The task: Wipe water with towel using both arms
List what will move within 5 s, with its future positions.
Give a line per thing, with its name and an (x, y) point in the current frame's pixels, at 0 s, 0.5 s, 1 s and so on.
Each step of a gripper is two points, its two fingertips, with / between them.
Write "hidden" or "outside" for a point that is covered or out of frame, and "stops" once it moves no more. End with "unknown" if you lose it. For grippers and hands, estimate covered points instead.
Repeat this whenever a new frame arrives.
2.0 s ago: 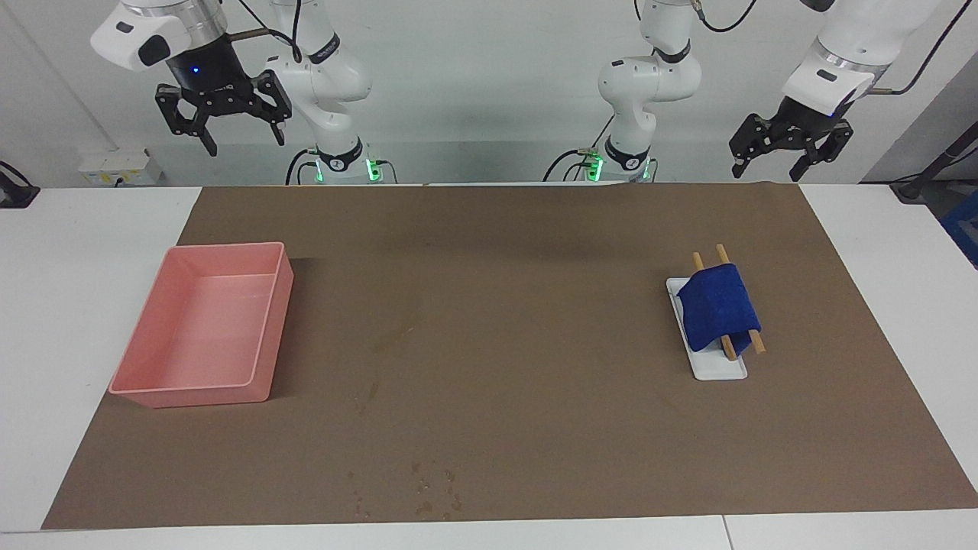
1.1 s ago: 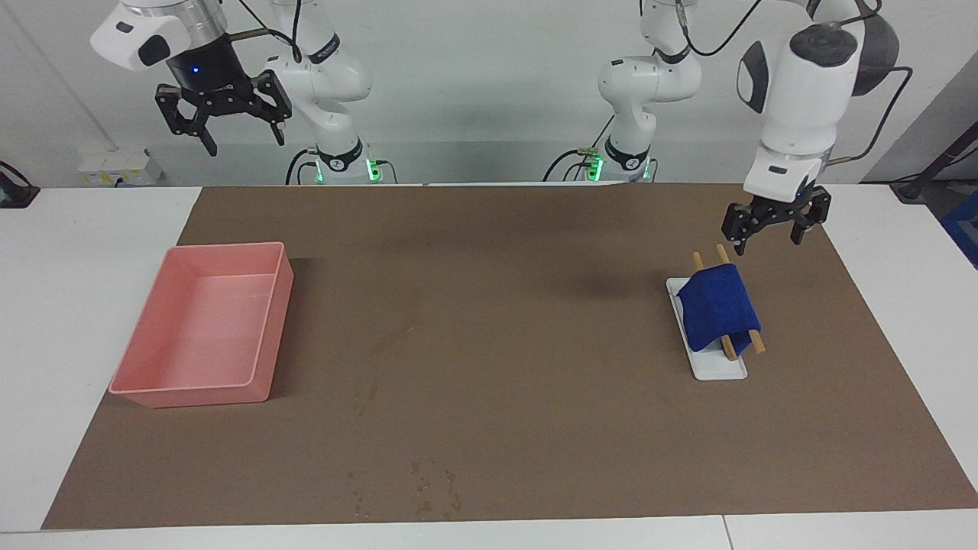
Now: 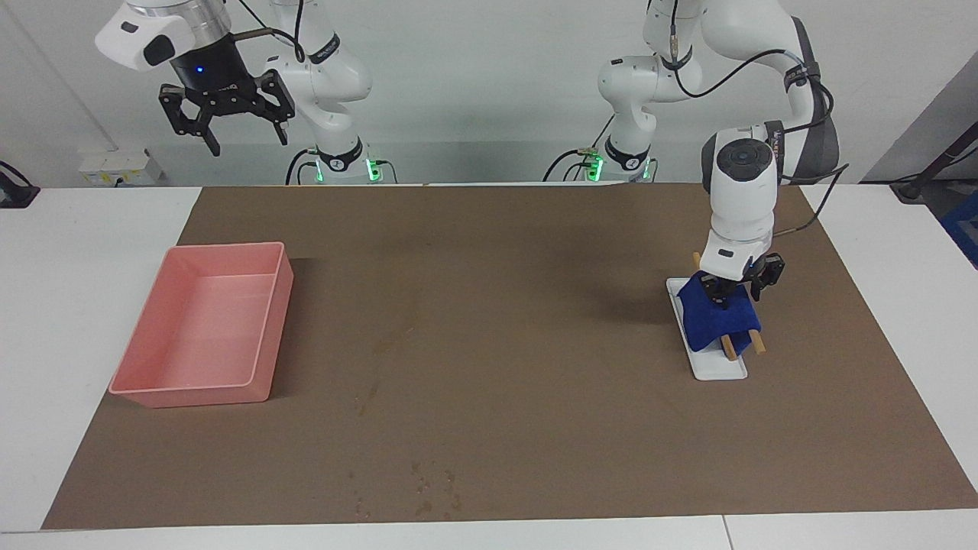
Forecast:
blue towel: (718, 309) (719, 311) (719, 311) (684, 271) (640, 245) (580, 241) (542, 231) (533, 210) (520, 212) stops
robot's left gripper: (727, 306)/(758, 297) (741, 303)/(751, 300) (743, 299)/(747, 298) (722, 262)/(725, 261) (661, 225)/(660, 223) (592, 223)/(591, 220) (553, 216)/(551, 213) (541, 189)/(540, 185) (529, 185)/(529, 182) (522, 190)/(522, 187) (522, 192)/(520, 185)
robot's right gripper: (221, 151)/(283, 141) (251, 159)/(309, 144) (293, 184)/(348, 165) (316, 204)/(368, 183) (364, 212)/(411, 190) (432, 193)/(474, 171) (477, 187)/(517, 162) (494, 203)/(535, 177) (497, 215)/(537, 191) (516, 211)/(525, 205) (516, 210)/(521, 206)

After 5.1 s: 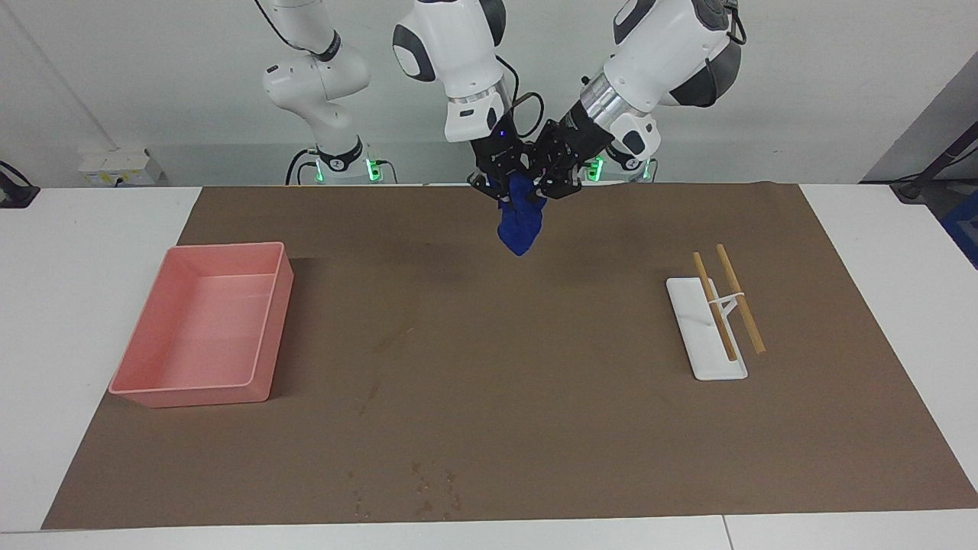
blue towel: (521, 214) (485, 231) (413, 283) (383, 326) (382, 344) (389, 357) (395, 358) (410, 350) (412, 340) (413, 325) (431, 301)
robot's left gripper: (530, 201)/(526, 185) (612, 231)/(623, 205) (699, 235)/(740, 227) (733, 199)/(786, 198) stops
robot's right gripper: (516, 210)/(521, 206) (480, 229)/(485, 225) (400, 285)/(405, 281) (383, 328)/(386, 324) (385, 348)/(387, 344) (383, 358)/(386, 354) (405, 355)/(409, 352) (415, 347)/(421, 344) (415, 339)/(421, 336) (413, 323)/(419, 320) (434, 298)/(439, 296)

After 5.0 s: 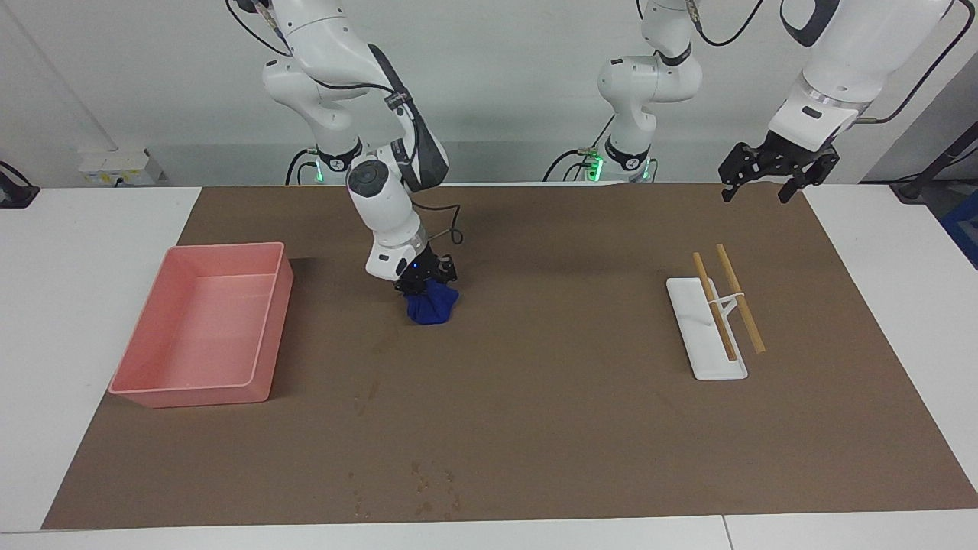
blue towel: (431, 301) (419, 302) (390, 331) (383, 350) (408, 344) (409, 343) (383, 347) (340, 318) (257, 285) (216, 307) (209, 337)
robot's right gripper: (433, 298)/(439, 296) (432, 292)/(437, 290) (382, 331)/(387, 327) (379, 353)/(385, 350) (416, 338)/(421, 337) (420, 335)/(426, 333) (384, 342)/(390, 339) (336, 313)/(343, 310) (250, 269)/(257, 265) (183, 297)/(191, 293) (194, 339)/(200, 335)

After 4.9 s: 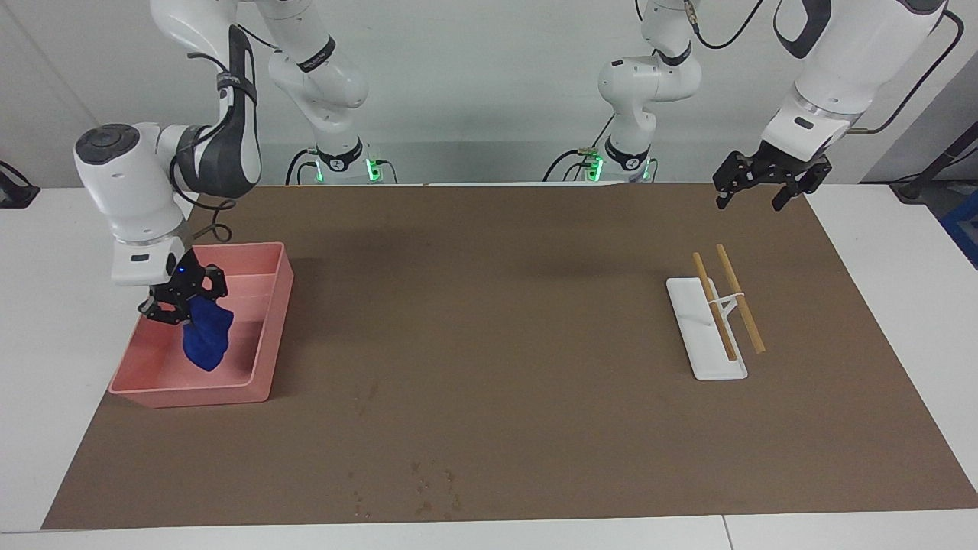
blue towel: (206, 333) (214, 345) (226, 356) stops
robot's right gripper: (196, 329)/(203, 324) (202, 342)/(211, 336) (200, 334)/(243, 309) (246, 294)/(295, 273) (274, 240)/(328, 222) (281, 185)/(338, 171) (281, 181)/(338, 165) (282, 207)/(339, 191) (279, 210)/(334, 195) (266, 207)/(324, 194) (260, 207)/(318, 195)

